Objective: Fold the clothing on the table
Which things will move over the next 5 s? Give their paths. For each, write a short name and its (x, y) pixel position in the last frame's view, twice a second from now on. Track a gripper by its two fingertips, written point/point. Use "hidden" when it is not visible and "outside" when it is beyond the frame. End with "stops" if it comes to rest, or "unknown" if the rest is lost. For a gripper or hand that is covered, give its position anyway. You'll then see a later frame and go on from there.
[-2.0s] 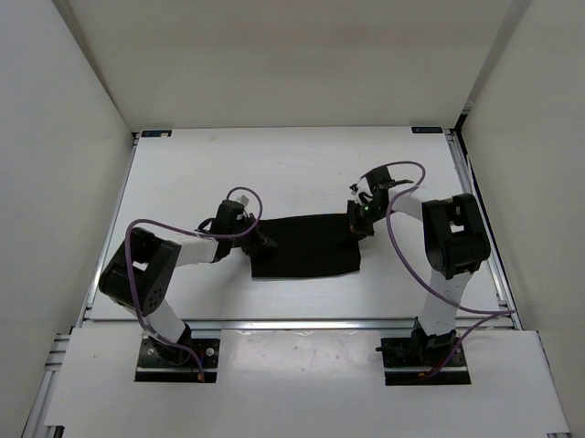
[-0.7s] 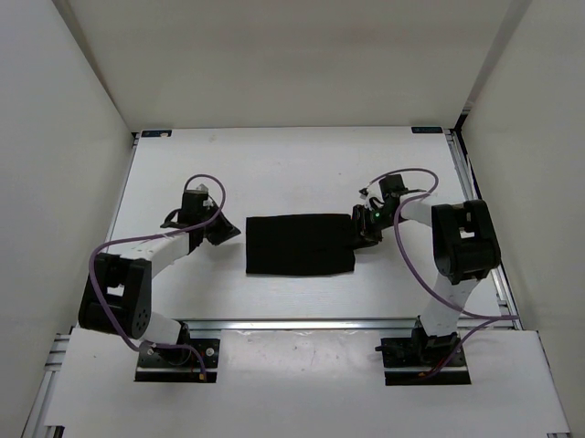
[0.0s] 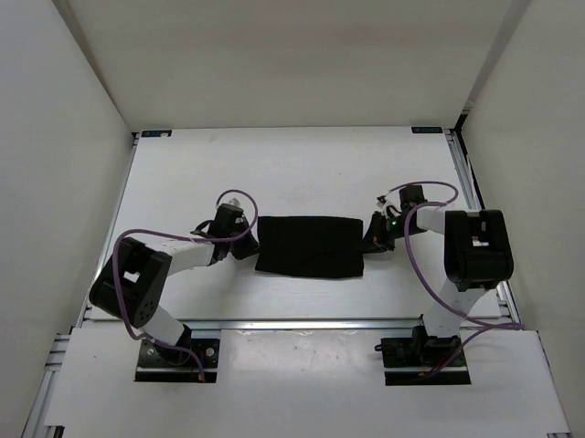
black cloth garment: (310, 247) (310, 239) (296, 242) (295, 242) (294, 243) (295, 243) (298, 244) (286, 242) (278, 248) (275, 249) (272, 246)
robot's left gripper: (262, 250)/(262, 250) (274, 251)/(274, 251) (273, 251)/(273, 251) (253, 247)/(253, 247) (257, 227)/(257, 227) (271, 214)/(276, 210) (285, 231)/(291, 228) (284, 219)/(284, 219) (268, 232)/(268, 232) (268, 225)/(268, 225) (265, 219)/(265, 219)
robot's right gripper: (357, 251)/(357, 251) (339, 224)/(339, 224) (292, 228)/(292, 228) (279, 228)/(285, 233) (297, 212)/(300, 214) (302, 231)/(305, 232) (326, 225)/(329, 226) (330, 236)/(334, 237) (311, 235)/(311, 235) (299, 227)/(299, 227) (301, 260)/(301, 260)

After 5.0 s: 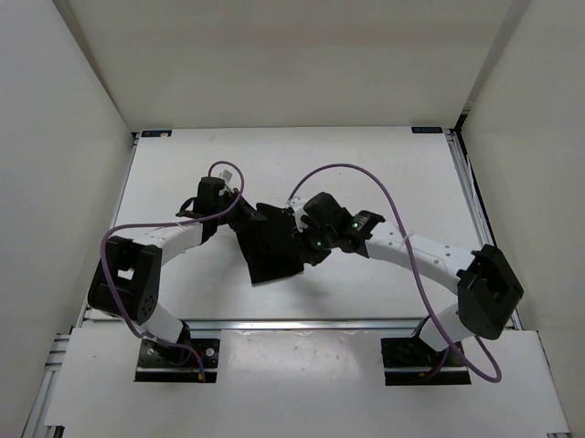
black cloth garment: (271, 245) (269, 245) (266, 244) (266, 244) (266, 250) (265, 260) (264, 270) (264, 273) (264, 273) (264, 273) (281, 267)
robot's left gripper: (265, 219)/(265, 219) (267, 215)/(267, 215) (267, 210)/(267, 210) (264, 215)/(264, 215) (263, 226)/(263, 226) (251, 245)/(251, 245) (238, 286)/(249, 279) (245, 260)/(253, 253) (242, 248)/(250, 241) (239, 247)/(247, 240) (238, 246)/(245, 240)
robot's right gripper: (301, 259)/(301, 259) (284, 255)/(284, 255) (273, 256)/(273, 256) (275, 262)/(275, 262) (283, 262)/(283, 262) (283, 261)/(283, 261) (290, 260)/(290, 260) (291, 245)/(299, 243) (284, 258)/(294, 259) (277, 278)/(279, 278) (291, 262)/(291, 262)

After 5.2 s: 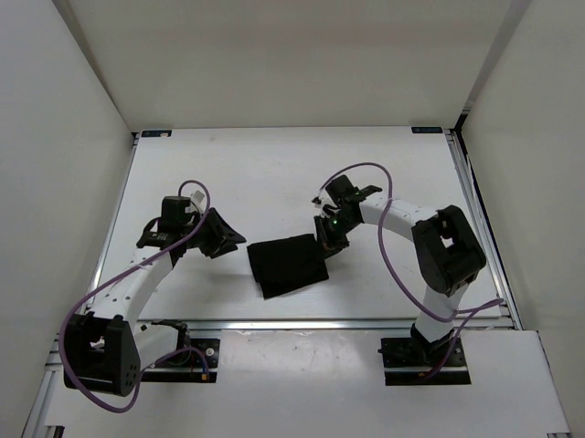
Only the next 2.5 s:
black cloth garment: (288, 265) (300, 264) (301, 267) (304, 269) stops
robot's left gripper: (237, 246)/(244, 239) (239, 242)/(245, 235) (245, 246)/(252, 240) (255, 248)/(259, 244) (285, 281)/(285, 281) (277, 278)/(284, 276)
robot's right gripper: (316, 261)/(316, 261) (321, 240)/(326, 240) (317, 290)/(320, 290) (314, 244)/(317, 244) (317, 255)/(320, 255) (327, 234)/(330, 235)

